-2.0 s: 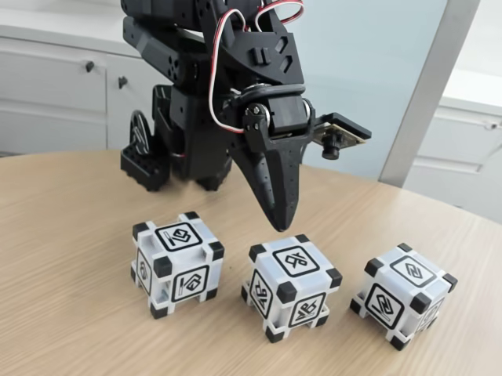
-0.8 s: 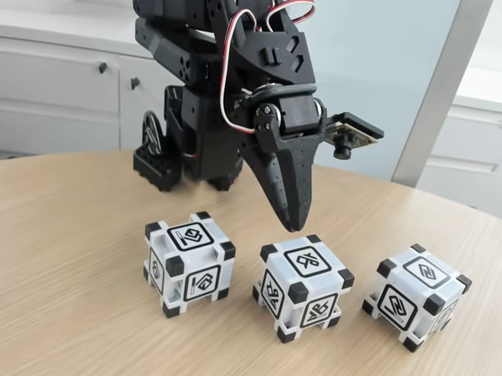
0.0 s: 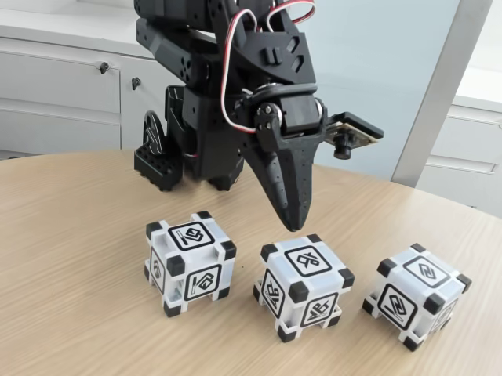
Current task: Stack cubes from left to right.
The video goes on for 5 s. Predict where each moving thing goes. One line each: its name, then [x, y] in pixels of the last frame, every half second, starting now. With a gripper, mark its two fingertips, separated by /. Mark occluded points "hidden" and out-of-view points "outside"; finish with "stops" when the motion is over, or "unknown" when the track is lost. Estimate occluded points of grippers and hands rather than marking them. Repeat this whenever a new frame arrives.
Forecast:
white cube with interlocking link symbol: [416, 297] [416, 297] [416, 297] [416, 297] [414, 295] [412, 271] [415, 196] [333, 188] [251, 180] [209, 177] [195, 178]
black robot gripper: [291, 230]/[298, 230] [363, 138]/[382, 123] [384, 166]/[440, 177] [392, 221]/[480, 265] [390, 258]/[470, 317] [384, 249]/[448, 301] [381, 188]/[459, 222] [307, 179]/[368, 217] [233, 170]/[277, 213] [197, 167]/[230, 211] [186, 169]/[214, 212]

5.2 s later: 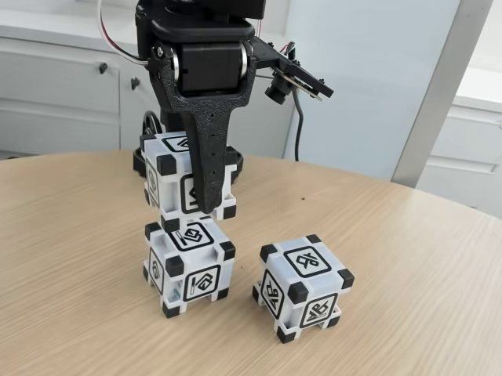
white cube with interlocking link symbol: [189, 178] [186, 195] [189, 203] [192, 211] stops
white cube with crossed loop symbol: [303, 287] [303, 287] [303, 287] [303, 287] [303, 287] [303, 287] [302, 287] [300, 284] [297, 282] [293, 279] [298, 272]
black robot gripper: [182, 169]/[208, 212] [180, 185]/[202, 230] [181, 191]/[211, 238] [182, 197]/[219, 246] [189, 183]/[237, 228] [213, 151]/[282, 185] [266, 161]/[356, 191] [272, 205]/[351, 250] [278, 248]/[347, 309] [279, 246]/[326, 296] [285, 237]/[332, 287]

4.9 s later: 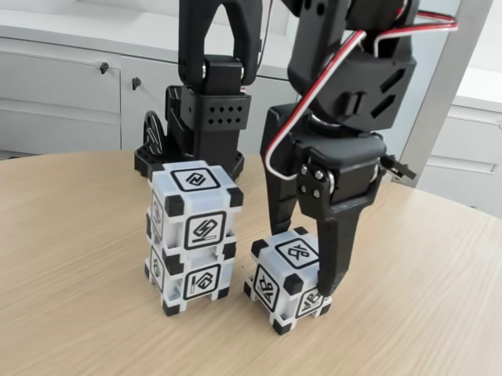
white cube with crossed loop symbol: [293, 280] [321, 242] [397, 114] [310, 99] [276, 79] [254, 87] [241, 122] [219, 119] [199, 120] stops
black robot gripper: [280, 246]/[325, 296] [304, 200]/[358, 250] [356, 84]/[456, 91] [286, 69]/[350, 74] [259, 50]/[309, 55] [235, 57]/[280, 65] [233, 94]/[264, 109] [216, 91]/[238, 105] [195, 91]/[216, 107] [193, 95]/[220, 110] [192, 95]/[225, 110]

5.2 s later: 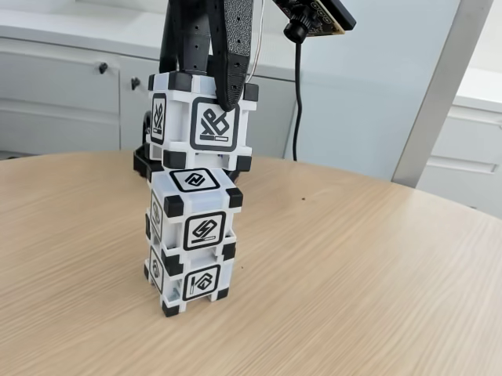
white cube with crossed loop symbol: [202, 123] [202, 124] [202, 130] [198, 142] [203, 150] [206, 154] stops
black robot gripper: [191, 95]/[227, 110] [192, 96]/[231, 111] [190, 101]/[231, 116] [188, 107]/[235, 128] [190, 107]/[249, 128] [194, 89]/[252, 77] [240, 74]/[282, 49] [312, 70]/[336, 58] [364, 102]/[373, 100] [333, 197]/[339, 196] [298, 225]/[302, 225]

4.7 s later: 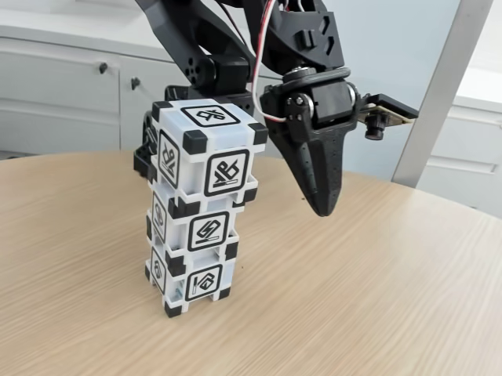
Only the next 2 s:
black robot gripper: [321, 215]/[326, 215] [282, 231]/[285, 233] stops

